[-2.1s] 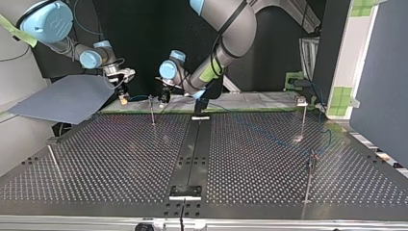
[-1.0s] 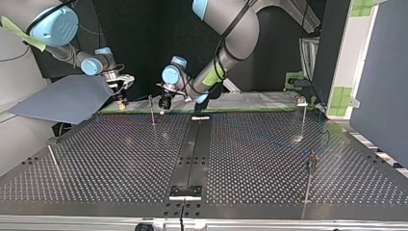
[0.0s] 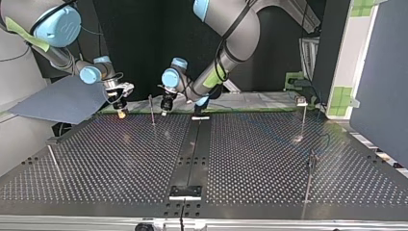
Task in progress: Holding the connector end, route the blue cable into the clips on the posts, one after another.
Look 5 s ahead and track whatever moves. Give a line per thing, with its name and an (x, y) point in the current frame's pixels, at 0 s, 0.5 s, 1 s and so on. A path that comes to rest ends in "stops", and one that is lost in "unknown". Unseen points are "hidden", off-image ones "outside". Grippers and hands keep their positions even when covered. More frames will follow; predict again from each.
robot's left gripper: (163, 112) (164, 110) (166, 106) (165, 99) (159, 94) (156, 90) stops

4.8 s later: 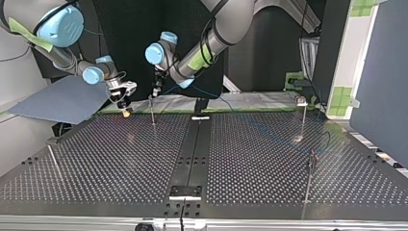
robot's left gripper: (156, 91) (156, 91) (151, 91) (147, 94) (154, 92) (161, 91) (170, 90) (179, 86) (191, 75) (200, 61) (208, 49)
robot's right gripper: (128, 112) (129, 112) (128, 112) (129, 111) (129, 111) (129, 111) (129, 111) (129, 111) (129, 110) (124, 109) (114, 113)

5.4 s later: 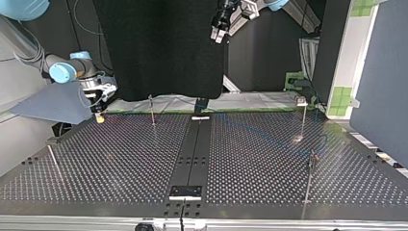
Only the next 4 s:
robot's left gripper: (215, 38) (218, 45) stops

